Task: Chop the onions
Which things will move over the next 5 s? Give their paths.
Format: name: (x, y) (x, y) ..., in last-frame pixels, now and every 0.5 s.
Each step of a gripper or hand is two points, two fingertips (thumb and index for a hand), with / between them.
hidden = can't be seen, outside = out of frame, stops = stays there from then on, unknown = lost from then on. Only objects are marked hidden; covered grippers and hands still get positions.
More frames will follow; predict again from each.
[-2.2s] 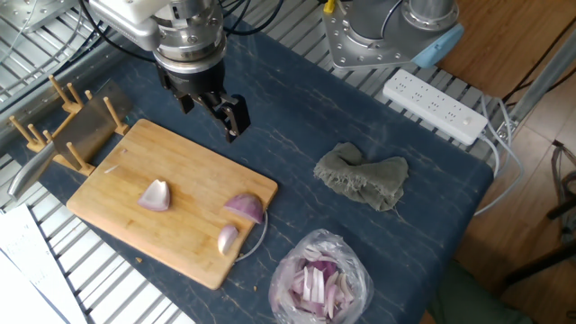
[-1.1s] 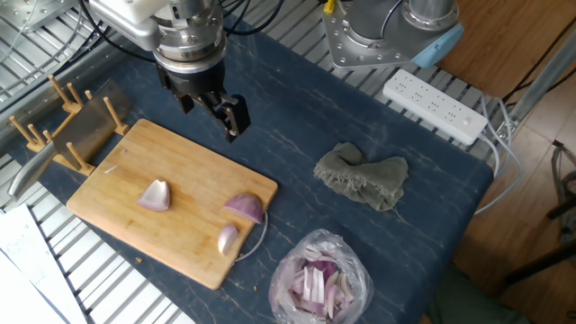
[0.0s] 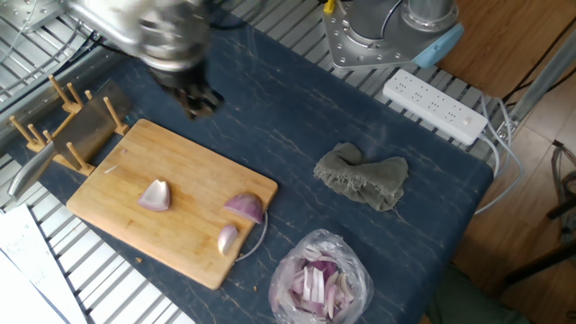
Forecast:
gripper: (194, 113)/(193, 112) (142, 98)/(141, 97) (103, 100)/(102, 100) (89, 107)/(88, 107) (88, 113)/(88, 113) (81, 111)/(80, 111) (66, 113)/(52, 104) (68, 113)/(51, 105) (73, 115)/(57, 108) (78, 122)/(61, 116) (81, 127)/(65, 122)

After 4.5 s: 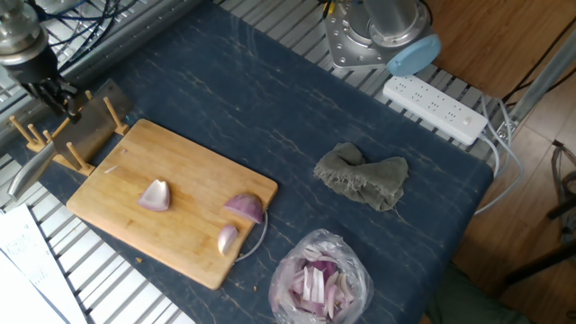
steel cleaver: (77, 135) (77, 135) (77, 135) (78, 135) (78, 135) (72, 129) (62, 120) (62, 120) (62, 120) (77, 130) (96, 144)
gripper: (77, 122)/(61, 116) (81, 127)/(65, 122) (84, 133)/(71, 129) (85, 135)/(75, 132) (81, 135)/(81, 135) (75, 128)/(75, 128) (64, 107)/(63, 107) (90, 107)/(90, 107) (101, 127)/(101, 127) (109, 138)/(108, 138) (109, 141)/(109, 141)

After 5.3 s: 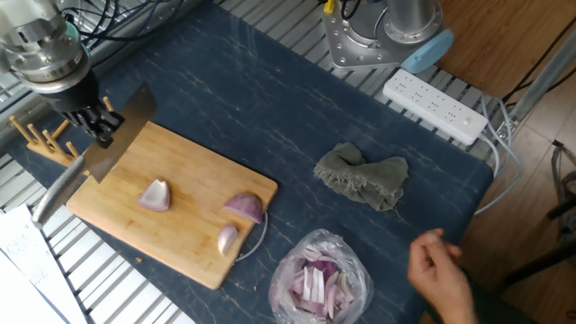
steel cleaver: (104, 149) (103, 152) (103, 154) (125, 159) (130, 168) (128, 175) (129, 179) (132, 182) (135, 184) stops
human hand: (431, 237)/(441, 232) (451, 273)/(451, 268) (466, 302)/(460, 297) (476, 274)/(464, 277) (425, 226)/(429, 221) (403, 214)/(408, 208) (399, 214)/(404, 208) stops
gripper: (107, 144)/(106, 144) (102, 147)/(101, 147) (105, 148)/(105, 148) (131, 152)/(130, 152) (137, 160)/(137, 160) (132, 166)/(131, 166) (133, 172)/(132, 172) (135, 175)/(135, 174) (138, 177)/(138, 177) stops

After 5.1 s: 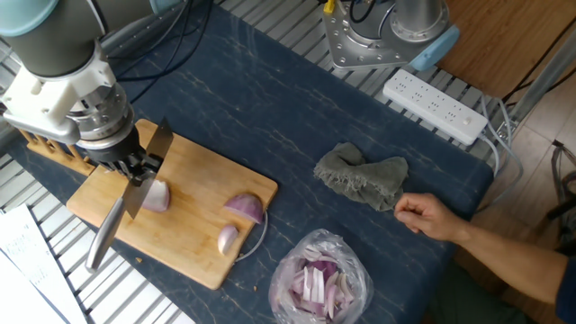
gripper: (138, 181)/(138, 181) (138, 182)/(138, 182) (138, 182)/(137, 182) (139, 180)/(138, 180) (140, 179)/(139, 179) (139, 179)/(138, 179) (138, 181)/(137, 181) (137, 184)/(137, 184) (137, 186)/(136, 186) (135, 188)/(134, 188) (131, 191)/(131, 191)

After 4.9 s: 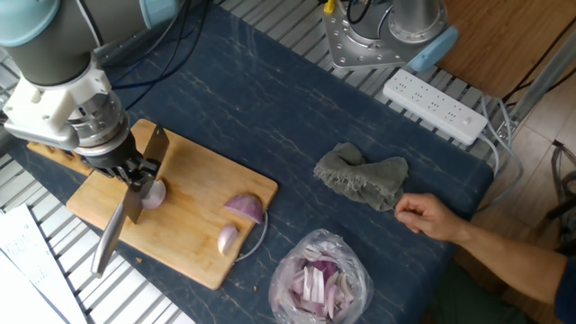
steel cleaver: (135, 193) (133, 192) (123, 187) (123, 185) (126, 187) (129, 192) (129, 193) (131, 197) (130, 199) stops
gripper: (133, 191)/(132, 190) (130, 190)/(129, 190) (126, 181)/(126, 181) (127, 178)/(126, 178) (129, 183)/(129, 183) (130, 190)/(129, 189) (128, 191)/(128, 190) (132, 194)/(132, 194) (132, 196)/(132, 196) stops

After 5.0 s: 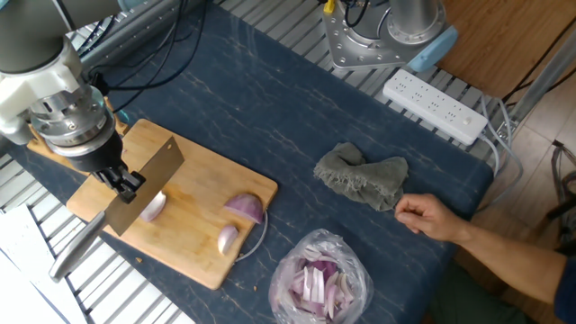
steel cleaver: (127, 201) (127, 204) (128, 206) (129, 208) (129, 210) (131, 213) (130, 215) (116, 214) (108, 205) (95, 201) (102, 201)
red onion wedge: (148, 204) (149, 205) (149, 206) (150, 206) (150, 207) (151, 207) (148, 209) (137, 212) stops
gripper: (129, 198)/(129, 198) (129, 201)/(129, 200) (130, 203)/(129, 202) (129, 204)/(129, 204) (129, 207)/(128, 207) (129, 212)/(129, 212) (127, 218)/(126, 218) (121, 211)/(120, 211) (110, 199)/(109, 199) (99, 197)/(98, 197) (101, 199)/(101, 199)

